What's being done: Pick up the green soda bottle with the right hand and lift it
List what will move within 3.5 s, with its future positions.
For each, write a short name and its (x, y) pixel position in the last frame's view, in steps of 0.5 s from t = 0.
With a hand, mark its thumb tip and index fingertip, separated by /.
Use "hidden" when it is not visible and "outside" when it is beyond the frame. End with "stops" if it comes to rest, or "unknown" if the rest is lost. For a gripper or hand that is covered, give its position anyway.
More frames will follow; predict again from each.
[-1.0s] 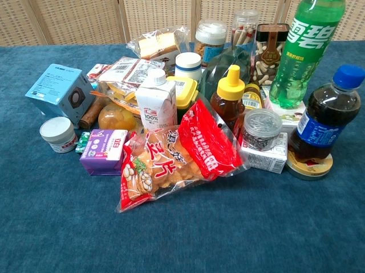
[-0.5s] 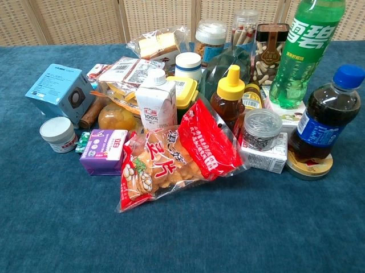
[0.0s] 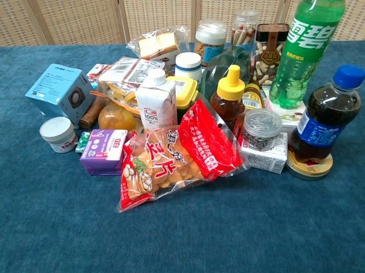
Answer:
green soda bottle: (305, 49) (305, 49) (305, 49) (305, 49) (297, 50) (316, 36) (340, 10) (344, 1)
five-fingered robot hand: outside (364, 27)/(356, 8) (335, 37)/(323, 13) (309, 34)/(298, 11) (293, 41)/(278, 15) (300, 32)/(292, 8) (325, 6)/(318, 0) outside

